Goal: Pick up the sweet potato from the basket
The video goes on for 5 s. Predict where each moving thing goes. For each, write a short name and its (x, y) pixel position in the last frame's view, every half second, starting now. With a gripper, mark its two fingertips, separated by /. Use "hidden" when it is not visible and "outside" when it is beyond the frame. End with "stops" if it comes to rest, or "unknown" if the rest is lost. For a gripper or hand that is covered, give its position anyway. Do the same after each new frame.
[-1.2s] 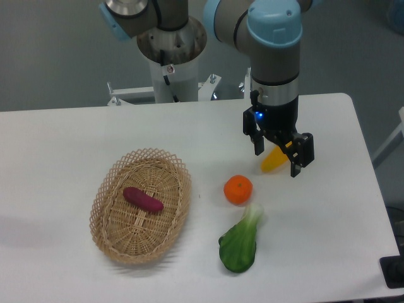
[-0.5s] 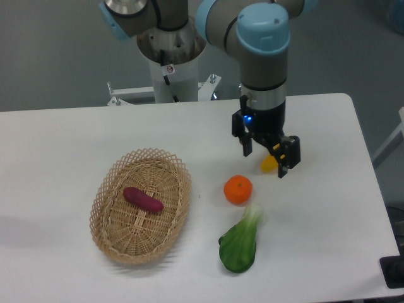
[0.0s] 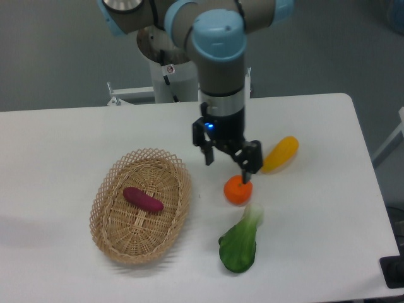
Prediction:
purple sweet potato: (143, 199) (143, 199) (143, 199) (143, 199) (143, 199) (143, 200) (144, 200) (143, 199) (147, 200) (190, 206) (237, 213)
gripper: (245, 181)/(211, 164) (214, 193)/(186, 172) (172, 209)/(159, 179) (138, 213)/(136, 182) (135, 213)/(135, 183) (137, 215)/(136, 188) (137, 213)/(137, 187) (138, 206)/(138, 193) (138, 204)/(138, 193) (177, 218)/(172, 207) (254, 223)/(243, 213)

